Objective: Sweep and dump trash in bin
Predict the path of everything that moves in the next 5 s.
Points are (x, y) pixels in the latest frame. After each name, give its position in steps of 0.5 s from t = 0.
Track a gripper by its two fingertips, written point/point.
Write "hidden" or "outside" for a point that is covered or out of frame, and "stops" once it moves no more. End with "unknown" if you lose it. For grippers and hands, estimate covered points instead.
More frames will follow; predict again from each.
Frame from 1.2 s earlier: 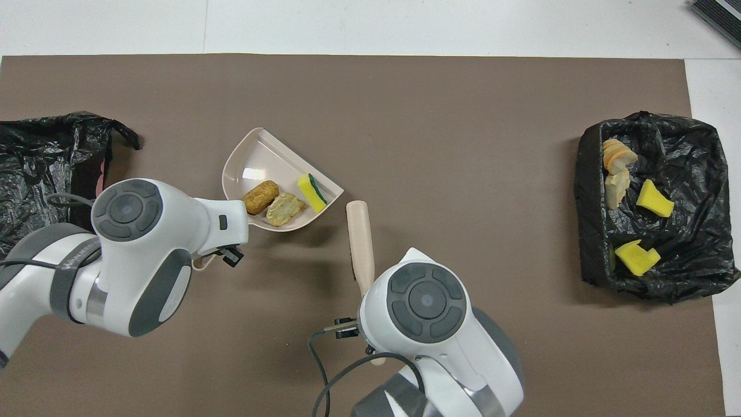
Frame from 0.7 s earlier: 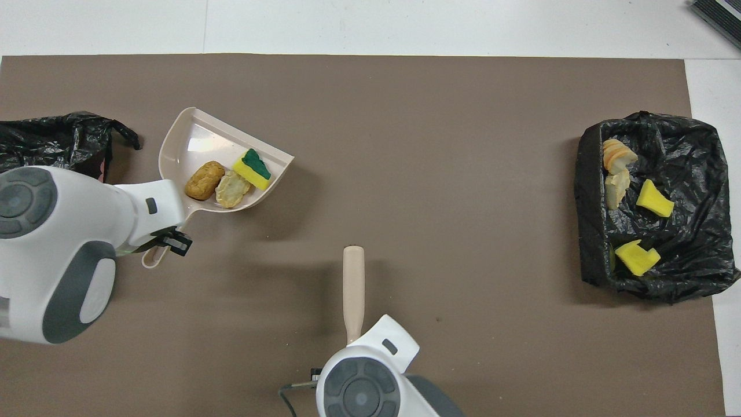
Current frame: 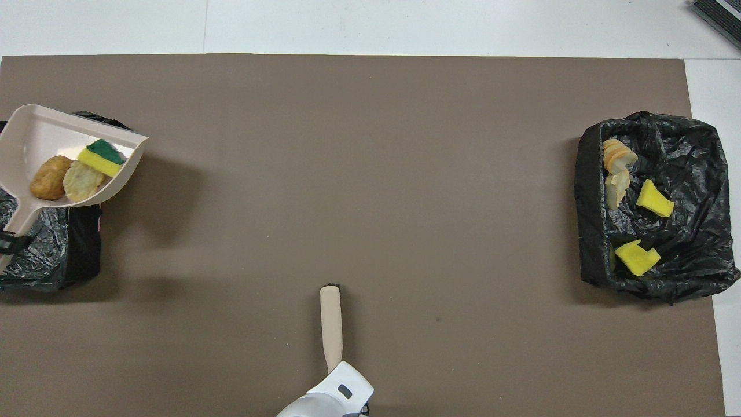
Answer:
beige dustpan: (64, 164) (4, 204) (3, 230) hidden (6, 160) (49, 126) (140, 97) (268, 138) (310, 152) (340, 164) (344, 167)
brown potato-like piece: (51, 177) hidden hidden (9, 185) (10, 188) (10, 190) (10, 190) hidden hidden (10, 190) (10, 190)
pale lumpy food piece: (82, 181) hidden hidden (9, 226) (11, 226) (12, 226) (12, 226) hidden hidden (12, 226) (12, 226)
yellow and green sponge: (102, 158) (13, 203) (12, 215) (30, 218) (41, 218) (41, 218) (41, 218) hidden hidden (41, 218) (41, 218)
robot's left gripper: (16, 241)/outside outside outside outside outside outside (121, 162)/(103, 158) (275, 199)/(258, 198) (325, 207)/(311, 207) (346, 221)/(332, 221) (351, 207)/(308, 211)
robot's right gripper: (343, 401)/(330, 402) (343, 393)/(330, 394) (346, 390)/(329, 391) (354, 354)/(322, 353) (433, 317)/(390, 305) (559, 252)/(510, 224) (635, 210)/(589, 184) (652, 171)/(613, 150) (646, 165)/(609, 147) (658, 163)/(616, 145) (683, 175)/(625, 160)

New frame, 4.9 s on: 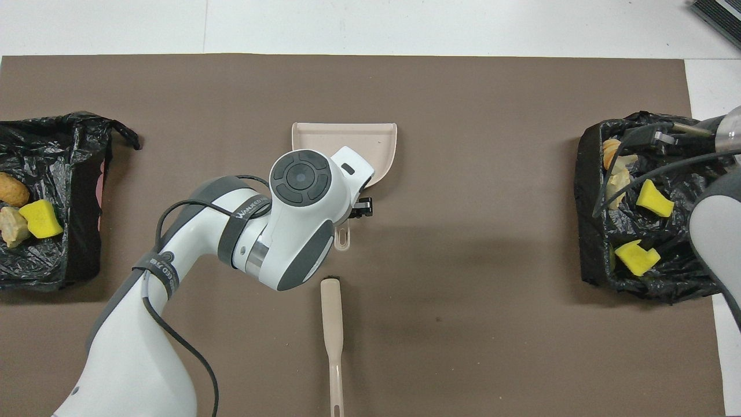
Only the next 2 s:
robot's left gripper: (355, 212)/(322, 215) (308, 193)/(261, 200) (201, 197)/(147, 200) (113, 202)/(54, 201) (73, 219)/(6, 217)
robot's right gripper: (678, 165)/(624, 149) (696, 197)/(631, 182) (676, 219)/(606, 209) stops

